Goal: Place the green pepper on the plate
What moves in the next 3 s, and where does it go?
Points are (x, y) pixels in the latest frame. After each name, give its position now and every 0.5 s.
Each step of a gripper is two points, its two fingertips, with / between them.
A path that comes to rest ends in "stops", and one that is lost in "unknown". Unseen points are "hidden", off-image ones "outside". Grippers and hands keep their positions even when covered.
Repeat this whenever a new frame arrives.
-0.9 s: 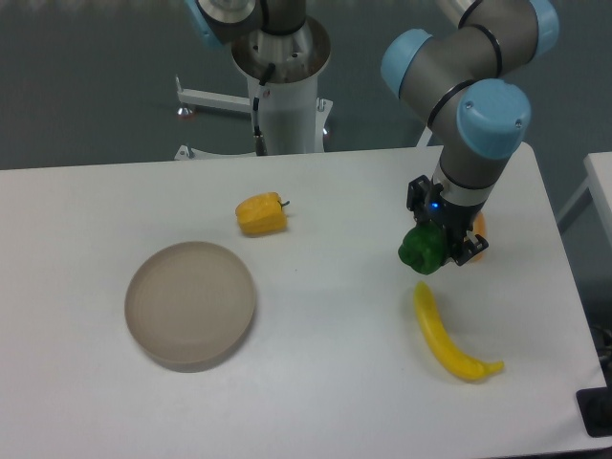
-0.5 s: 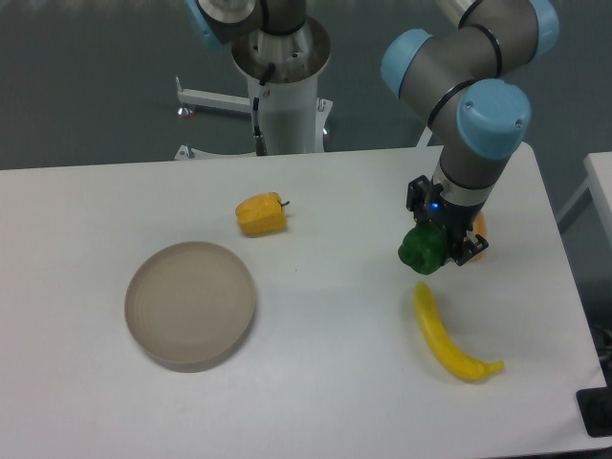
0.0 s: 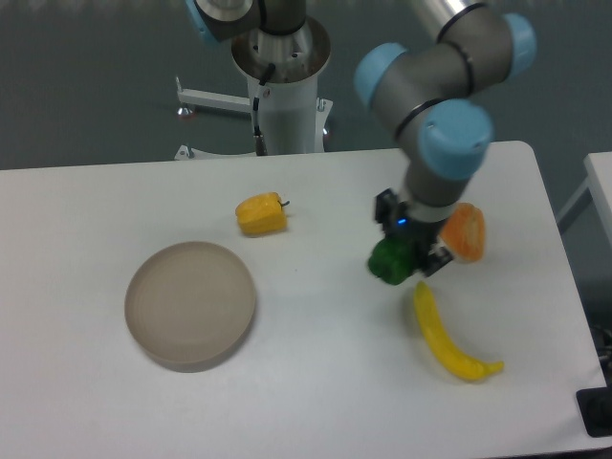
green pepper: (394, 259) (253, 297) (219, 297) (184, 296) (176, 296) stops
gripper: (402, 261)/(397, 255) (270, 298)/(265, 292) (190, 298)/(181, 286) (194, 311)/(164, 270) (319, 309)/(284, 271) (408, 283)/(372, 245) (438, 261)/(403, 222)

